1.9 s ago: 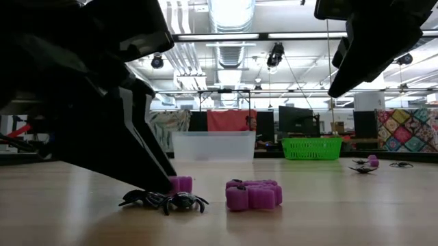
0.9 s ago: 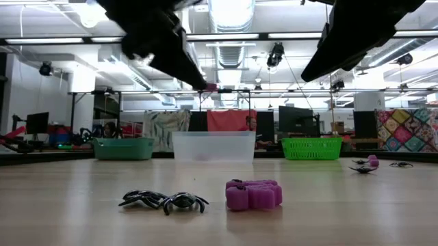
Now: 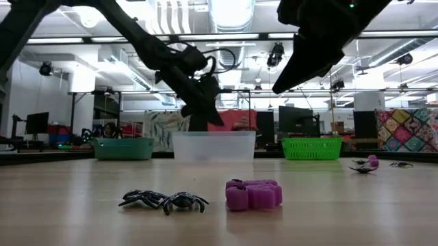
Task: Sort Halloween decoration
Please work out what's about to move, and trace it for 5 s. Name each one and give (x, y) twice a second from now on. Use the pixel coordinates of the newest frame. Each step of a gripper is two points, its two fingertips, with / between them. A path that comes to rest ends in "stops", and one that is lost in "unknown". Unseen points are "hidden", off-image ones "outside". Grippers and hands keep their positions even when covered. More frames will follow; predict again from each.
purple toy figure: (221, 126) (214, 137) (207, 148) (201, 156) stops
black plastic spider: (363, 169) (363, 169) (363, 169) (363, 169) (363, 169) (363, 169) (363, 169) (332, 172) (324, 173) stops
robot's left gripper: (221, 123)/(221, 123) (220, 129)/(223, 128) (237, 92)/(240, 90) (231, 53)/(231, 48) (222, 49)/(224, 44) (219, 49)/(220, 44) (219, 49)/(220, 44) (219, 49)/(220, 44) (216, 55)/(216, 51) (221, 38)/(221, 37) (266, 64)/(266, 64)
robot's right gripper: (275, 92)/(275, 92) (275, 94)/(275, 94) (280, 104)/(280, 104) (280, 84)/(280, 84) (304, 100)/(304, 100) (354, 136)/(354, 136) (385, 166)/(384, 166) (306, 129)/(306, 129) (304, 78)/(304, 78) (329, 97)/(329, 97) (364, 114)/(364, 114)

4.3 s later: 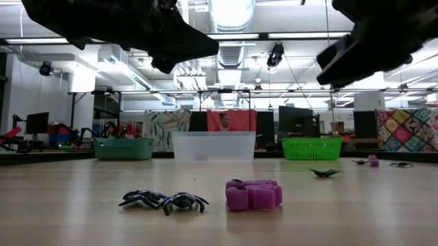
black plastic spider: (324, 173) (324, 173) (324, 173) (324, 173) (324, 173) (322, 171) (331, 172) (335, 173) stops
robot's left gripper: (216, 49)/(217, 47) (251, 51)/(251, 51) (276, 91)/(276, 91) (290, 113)/(290, 113) (309, 151)/(309, 151) (314, 165)/(314, 165) (310, 170)/(310, 170) (329, 148)/(329, 148) (332, 164)/(332, 164) (332, 147)/(332, 147) (326, 163)/(326, 163)
robot's right gripper: (320, 81)/(320, 81) (346, 109)/(346, 109) (384, 122)/(384, 122) (354, 116)/(354, 116) (357, 124)/(357, 124) (355, 143)/(355, 143) (345, 157)/(342, 156) (355, 153)/(343, 150) (360, 154)/(349, 154) (359, 154)/(348, 154) (355, 150)/(346, 151)

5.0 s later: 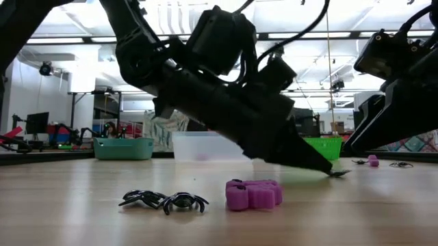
black plastic spider: (337, 173) (336, 171) (335, 170) (335, 169) (335, 169) (334, 170) (332, 169) (329, 166) (322, 161) (294, 139) (250, 104)
robot's left gripper: (326, 164)/(326, 164) (324, 172)/(324, 172) (324, 173)/(324, 173) (324, 173)/(324, 173) (324, 173)/(324, 173) (324, 173)/(324, 173) (325, 173)/(325, 173) (320, 166)/(320, 166) (317, 150)/(317, 150) (267, 106)/(267, 106) (205, 56)/(205, 56)
robot's right gripper: (355, 151)/(346, 152) (352, 151)/(345, 153) (343, 168)/(346, 177) (337, 166)/(349, 183) (341, 169)/(351, 181) (343, 173)/(348, 178) (344, 174)/(345, 175) (341, 173)/(341, 173) (336, 168)/(336, 169) (308, 144)/(308, 144) (242, 103)/(242, 103)

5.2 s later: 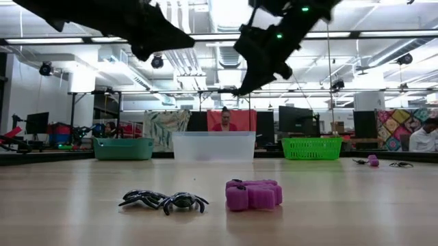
black plastic spider: (235, 92) (291, 112) (313, 139) (313, 144) (313, 154) hidden hidden hidden hidden hidden hidden
robot's left gripper: (193, 44)/(193, 44) (192, 51)/(192, 51) (193, 52)/(193, 52) (194, 50)/(194, 50) (194, 50)/(194, 50) (194, 49)/(194, 49) (194, 48)/(194, 48) (194, 48)/(194, 48) (194, 48)/(194, 48) (201, 62)/(201, 62) (210, 51)/(210, 51)
robot's right gripper: (242, 94)/(242, 94) (295, 113)/(295, 113) (314, 134)/(314, 134) (312, 136)/(312, 136) (304, 131)/(308, 130) (297, 102)/(302, 103) (295, 96)/(297, 99) (369, 111)/(368, 114) (381, 148)/(384, 145) (372, 157)/(378, 154) (365, 164)/(371, 162)

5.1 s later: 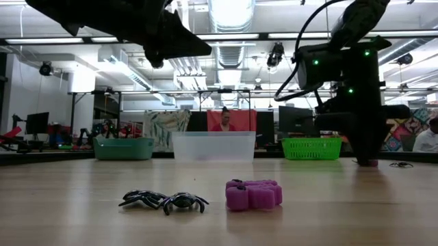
purple toy figure: (371, 161) (344, 138) (316, 115) (240, 84) (211, 101) (207, 124) (207, 134) (207, 147) (207, 156) stops
robot's left gripper: (209, 51)/(209, 51) (208, 49)/(208, 49) (209, 40)/(209, 40) outside outside outside outside outside outside outside outside
robot's right gripper: (365, 165)/(369, 163) (365, 158)/(366, 158) (313, 114)/(314, 114) (230, 63)/(230, 63) (207, 96)/(207, 96) (204, 128)/(205, 128) (202, 131)/(202, 131) (204, 134)/(206, 134) (203, 129)/(210, 130) (229, 78)/(234, 85) (280, 47)/(277, 61)

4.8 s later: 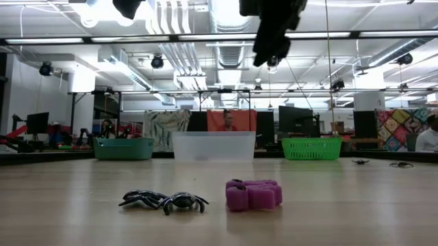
robot's right gripper: (255, 52)/(255, 64) (359, 47)/(339, 65) outside outside outside outside outside outside outside outside outside

